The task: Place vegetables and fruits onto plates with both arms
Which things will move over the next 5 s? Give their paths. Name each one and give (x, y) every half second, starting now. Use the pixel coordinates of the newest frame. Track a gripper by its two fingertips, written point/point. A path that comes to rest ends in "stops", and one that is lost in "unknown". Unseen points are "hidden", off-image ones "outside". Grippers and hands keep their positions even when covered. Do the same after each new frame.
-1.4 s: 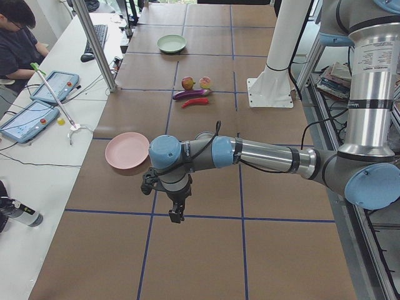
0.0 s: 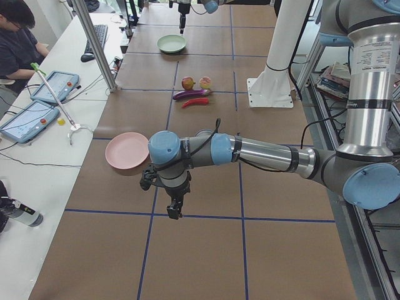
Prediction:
red-yellow pomegranate: (188, 83) (188, 83) (188, 83) (188, 83) (185, 81) (180, 71) (178, 50) (176, 35) (173, 36) stops
robot's right gripper: (181, 36)/(181, 31) (176, 69)/(177, 61) (180, 84)/(181, 75) (184, 87)/(185, 78) (186, 88)/(187, 80) (174, 75)/(175, 68) (171, 48)/(170, 42) (177, 39)/(175, 33) (176, 38)/(173, 32) (177, 42)/(176, 36) (193, 62)/(194, 55)

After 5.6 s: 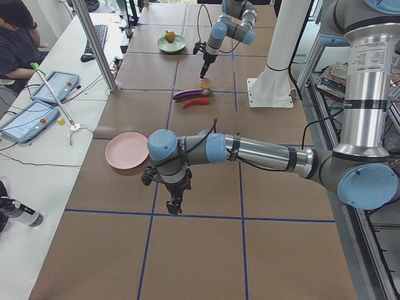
yellow-pink peach: (205, 82) (205, 82) (205, 82) (205, 82) (199, 72) (190, 57) (181, 44) stops
robot's left gripper: (179, 211)/(188, 190) (180, 212)/(188, 190) (180, 212)/(188, 191) (180, 213)/(188, 191) (180, 213)/(189, 192) (180, 213)/(189, 192) (181, 213)/(189, 192) (181, 213)/(189, 192) (180, 212)/(189, 191) (178, 207)/(187, 187) (176, 201)/(186, 181)
robot's right gripper: (201, 80)/(205, 72) (200, 86)/(205, 77) (202, 87)/(206, 77) (204, 89)/(208, 80) (200, 81)/(202, 73) (188, 61)/(188, 54) (182, 49)/(181, 42) (178, 45)/(176, 39) (177, 43)/(175, 35) (175, 23)/(174, 17) (187, 6)/(186, 0)

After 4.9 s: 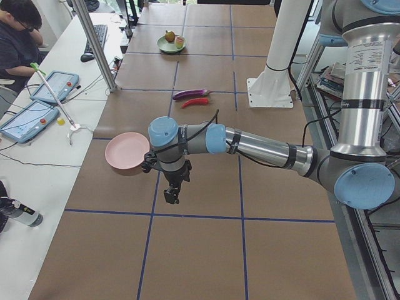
purple eggplant: (191, 94) hidden hidden hidden (191, 94) (191, 94) (191, 94) (190, 93) (178, 100) (150, 120) (126, 137)
robot's left gripper: (176, 202)/(187, 182) (160, 185)/(173, 167) (159, 155)/(169, 138) (177, 122)/(182, 109) (187, 101)/(187, 90) (190, 96)/(188, 88) (193, 97)/(191, 89) (194, 97)/(193, 91) (183, 93)/(182, 90) (146, 115)/(146, 111) (129, 143)/(130, 139)
robot's right gripper: (185, 8)/(183, 2) (203, 5)/(203, 0) (206, 5)/(206, 0) stops

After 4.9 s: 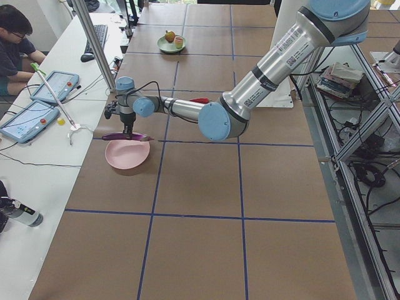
red chili pepper: (196, 102) (196, 102) (196, 102) (196, 102) (196, 102) (196, 102) (195, 102) (184, 101) (173, 101) (147, 119) (118, 146)
robot's left gripper: (129, 141)/(130, 137) (127, 143)/(129, 136) (126, 125)/(129, 113) (166, 102)/(166, 91) (195, 100)/(194, 90) (199, 101)/(199, 91) (201, 104)/(200, 95) (202, 102)/(202, 98) (188, 98)/(188, 96) (148, 118)/(148, 115) (125, 148)/(126, 145)

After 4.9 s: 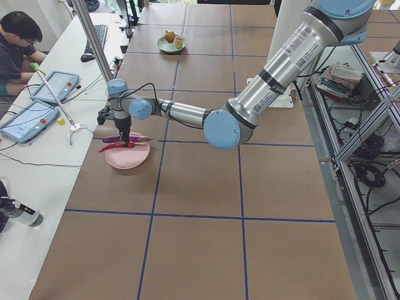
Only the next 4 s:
robot's left gripper: (126, 147)/(127, 144) (124, 151)/(126, 144) (120, 162)/(127, 147) (106, 190)/(119, 171) (134, 218)/(144, 196) (163, 229)/(171, 206) (176, 229)/(184, 206) stops

